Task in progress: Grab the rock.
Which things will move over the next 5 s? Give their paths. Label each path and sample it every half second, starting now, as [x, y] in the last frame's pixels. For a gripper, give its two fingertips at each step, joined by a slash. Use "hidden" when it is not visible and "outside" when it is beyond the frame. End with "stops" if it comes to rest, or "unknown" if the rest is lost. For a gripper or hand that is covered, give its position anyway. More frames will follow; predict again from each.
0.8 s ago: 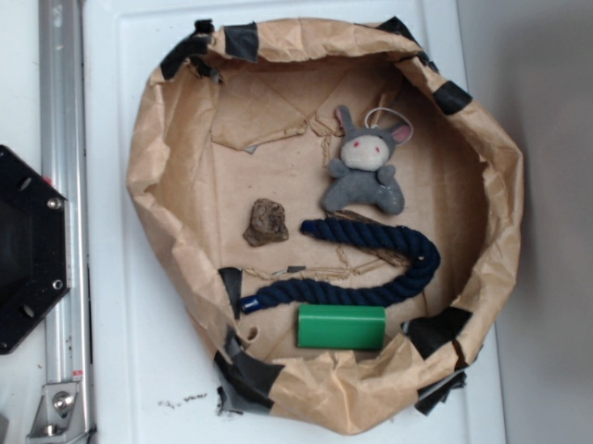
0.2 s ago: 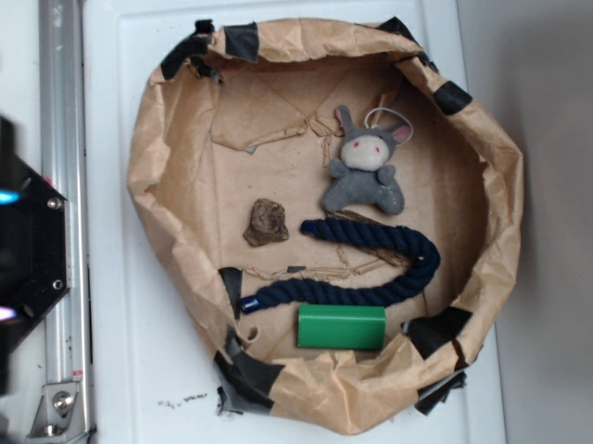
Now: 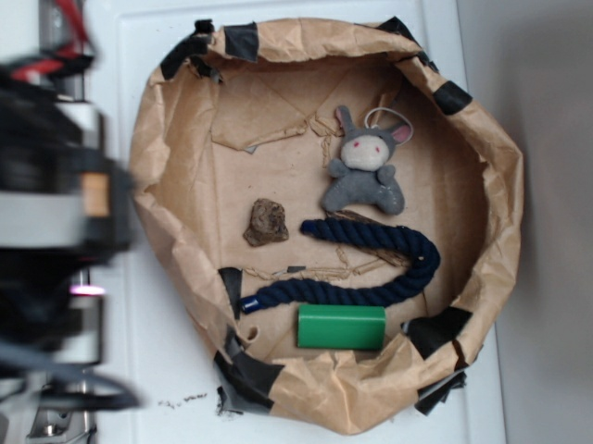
brown rock: [267, 222] hidden hidden hidden [267, 222] hidden hidden hidden hidden [255, 212] [255, 212]
robot's right gripper: [100, 181]/[97, 315] [242, 147]/[259, 243] [243, 140]/[261, 235] [230, 92]/[258, 178] [206, 102]/[231, 190] [252, 149]/[271, 229] [276, 182]/[293, 257] [269, 194]/[280, 255] [244, 182]/[255, 243] [234, 162]/[250, 243] [241, 163]/[257, 241]

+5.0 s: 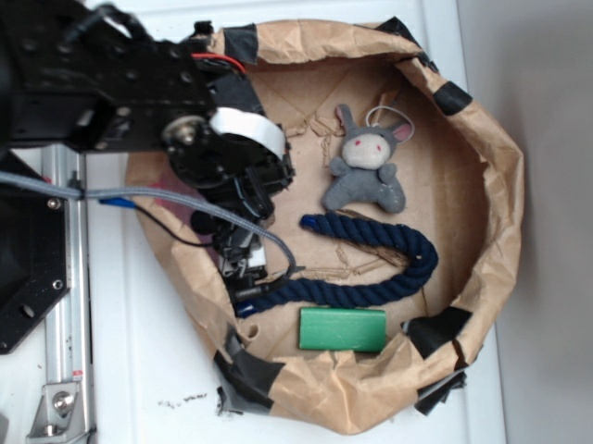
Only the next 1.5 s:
robot's right gripper: [241, 163]/[257, 241] [252, 164]/[261, 222] [249, 166]/[258, 212] [257, 148]/[270, 199]

